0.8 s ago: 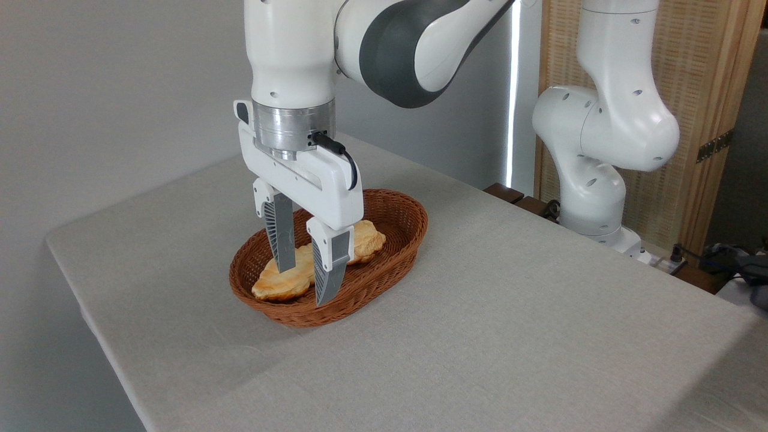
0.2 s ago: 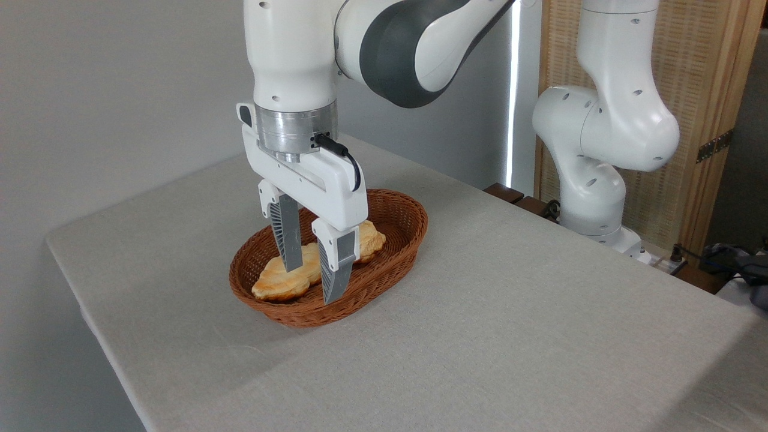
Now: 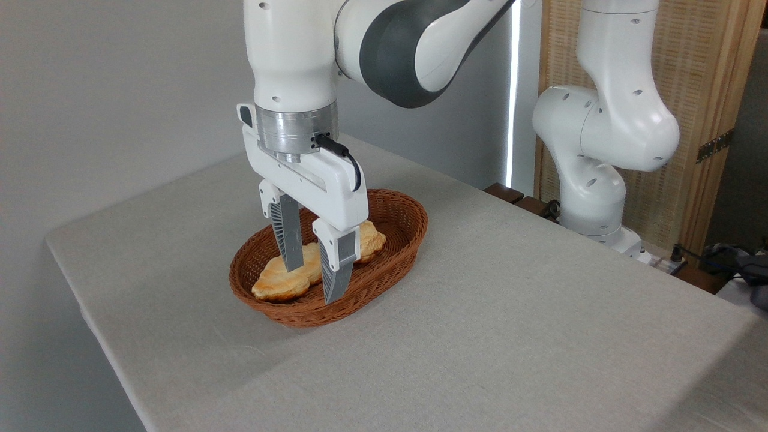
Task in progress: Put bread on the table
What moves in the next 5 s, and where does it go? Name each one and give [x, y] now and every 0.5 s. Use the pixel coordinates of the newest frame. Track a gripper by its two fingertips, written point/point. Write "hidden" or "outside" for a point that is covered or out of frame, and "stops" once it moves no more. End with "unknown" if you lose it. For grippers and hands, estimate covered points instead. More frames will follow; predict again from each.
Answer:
long golden leaf-shaped bread: [290, 271] [290, 271] [290, 271] [290, 271] [290, 271] [289, 270] [289, 269] [290, 270] [285, 267] [288, 257] [315, 266]
robot gripper: [294, 269]/[331, 301] [295, 269]/[332, 301] [300, 264]/[337, 296] [281, 265]/[319, 295] [262, 266]/[300, 293] [263, 267]/[300, 295] [264, 266]/[297, 292] [269, 267]/[292, 288] [267, 263]/[284, 278] [270, 250]/[289, 264] [296, 256]/[316, 274]

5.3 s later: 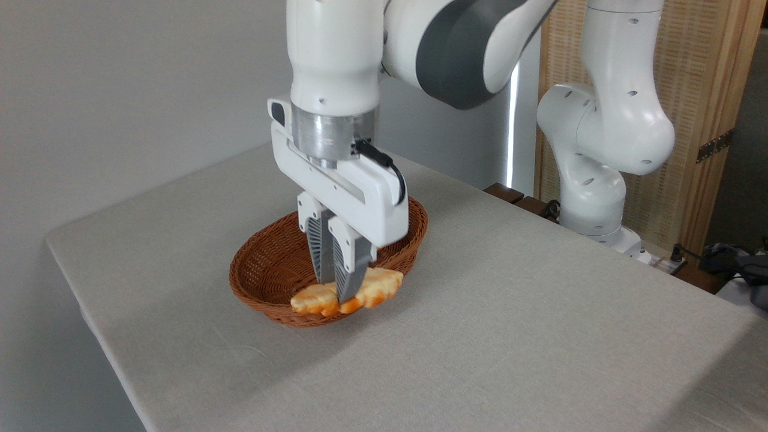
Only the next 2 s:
long golden leaf-shaped bread: [347, 293] [350, 305] [354, 356] stops
robot gripper: [325, 282]/[344, 302] [327, 289]/[352, 315] [320, 286]/[361, 325] [293, 258]/[334, 295] [305, 251]/[347, 282]

